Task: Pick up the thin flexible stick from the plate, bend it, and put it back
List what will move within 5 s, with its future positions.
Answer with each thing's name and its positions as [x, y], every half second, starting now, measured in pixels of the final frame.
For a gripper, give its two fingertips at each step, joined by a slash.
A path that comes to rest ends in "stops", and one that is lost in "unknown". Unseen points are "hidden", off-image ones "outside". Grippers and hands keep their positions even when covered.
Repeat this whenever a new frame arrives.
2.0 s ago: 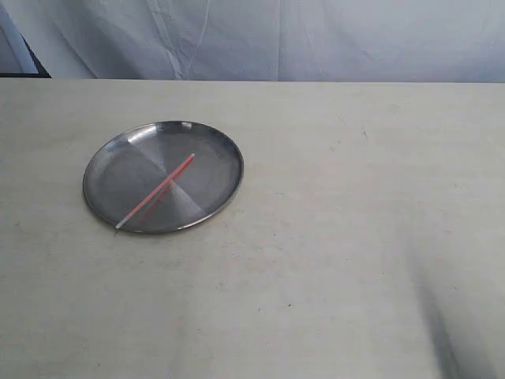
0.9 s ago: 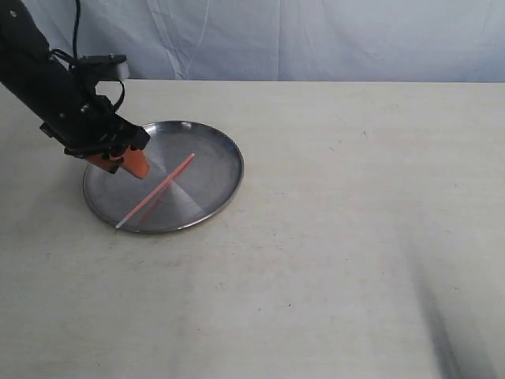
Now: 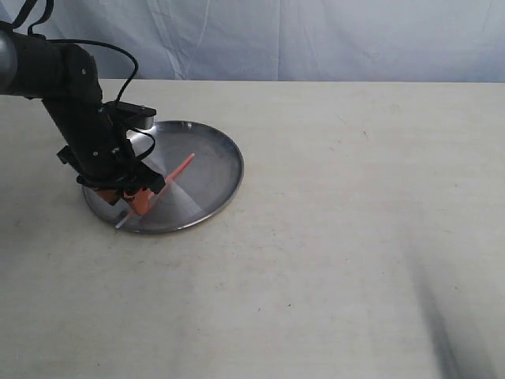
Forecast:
thin orange flexible stick: [155, 191] [154, 191] [187, 150] [219, 153] [250, 167] [263, 180] [277, 174] [282, 165] [291, 165] [302, 167] [305, 172]
robot's left gripper: [120, 204]/[148, 213] [130, 214]/[145, 219] [173, 173]/[176, 174] [184, 203]/[187, 205] [221, 231]/[223, 233] [234, 237]/[237, 240] [249, 239]/[252, 242] [253, 229]/[256, 232] [260, 235]/[262, 238] [268, 243]/[270, 247] [268, 256]/[269, 260]
robot's right gripper: outside outside outside outside outside [480, 129]/[480, 154] [376, 92]/[390, 116] [340, 100]/[357, 117] [337, 101]/[354, 115] [338, 84]/[354, 98] [336, 86]/[352, 98]

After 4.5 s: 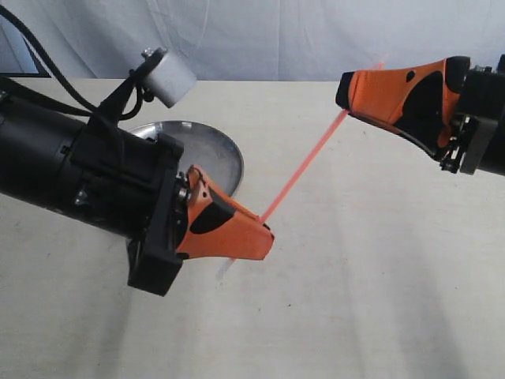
thin orange flexible stick: [302, 167] [305, 172] [307, 177] [305, 181] [300, 186] [298, 186] [295, 180] [286, 180] [277, 181] [273, 184] [266, 198]
robot's left gripper: [268, 243]/[270, 247] [268, 256]/[269, 260] [267, 255]/[268, 260] [266, 247]/[267, 252] [261, 248]/[262, 253] [281, 220]/[282, 225] [280, 181]/[281, 185] [275, 148]/[277, 151] [275, 148]/[276, 151] [273, 152]/[274, 155] [278, 164]/[279, 166]
robot's right gripper: [338, 84]/[354, 98] [336, 86]/[352, 98] [340, 91]/[341, 92] [336, 100]/[338, 100] [306, 127]/[308, 126] [305, 138]/[307, 137] [299, 148]/[302, 147] [281, 173]/[283, 171] [274, 185]/[276, 183] [271, 206]/[272, 203] [272, 210]/[273, 207]

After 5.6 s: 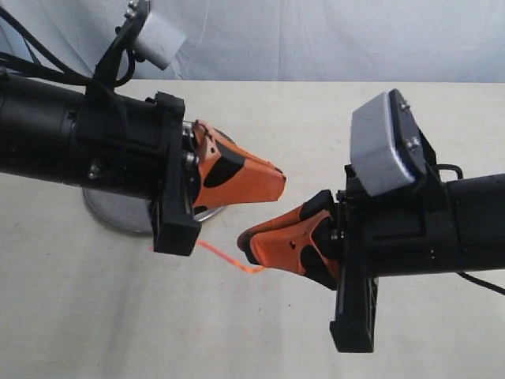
thin orange flexible stick: [226, 257] [273, 211] [236, 233] [219, 240] [223, 232] [231, 222] [230, 211] [236, 199] [239, 192] [240, 190] [241, 195]
robot's left gripper: [284, 189]/[284, 189] [239, 163]/[239, 163] [201, 218]/[223, 260] [196, 226]/[212, 258] [203, 246]/[204, 250] [222, 211]/[224, 214] [231, 199]/[232, 203] [250, 182]/[252, 185] [258, 177]/[260, 180] stops
robot's right gripper: [243, 246]/[244, 243] [278, 198]/[280, 196] [247, 205]/[248, 204] [229, 221]/[231, 219] [232, 212]/[234, 210] [236, 216]/[237, 215] [232, 230]/[233, 229] [228, 230]/[229, 228] [228, 224]/[229, 223] [228, 223]/[229, 222] [231, 230]/[232, 229]

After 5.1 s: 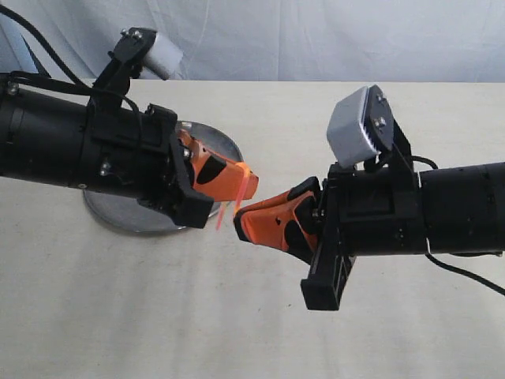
thin orange flexible stick: [241, 196] [243, 201] [244, 206] [225, 166] [192, 151] [160, 135] [161, 162] [162, 173] stops
robot's left gripper: [259, 183]/[261, 185] [258, 190]/[260, 192] [255, 196]/[257, 198] [199, 175]/[201, 177] [105, 153]/[108, 154] [138, 152]/[141, 153] [127, 148]/[163, 157] [120, 141]/[120, 141] [79, 174]/[80, 174] [72, 168]/[72, 168] [72, 169]/[72, 169]
robot's right gripper: [233, 236]/[234, 234] [241, 245]/[241, 243] [242, 246]/[243, 244] [245, 267]/[268, 230] [258, 227]/[288, 199] [262, 214]/[293, 186] [264, 238]/[293, 208] [317, 174]/[318, 174] [326, 166]/[326, 166] [478, 59]/[479, 59] outside

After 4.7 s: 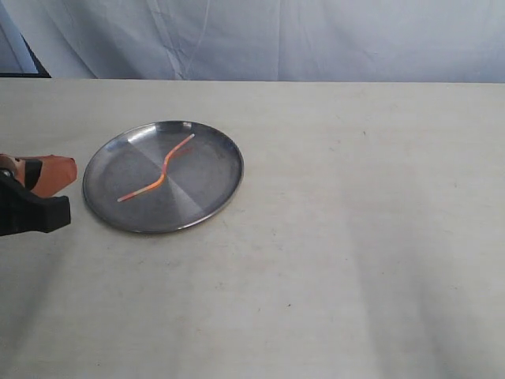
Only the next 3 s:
robot's left gripper: [72, 169]/[72, 169] [72, 169]/[72, 169] [72, 169]/[72, 169] [24, 171]/[25, 172] outside outside outside

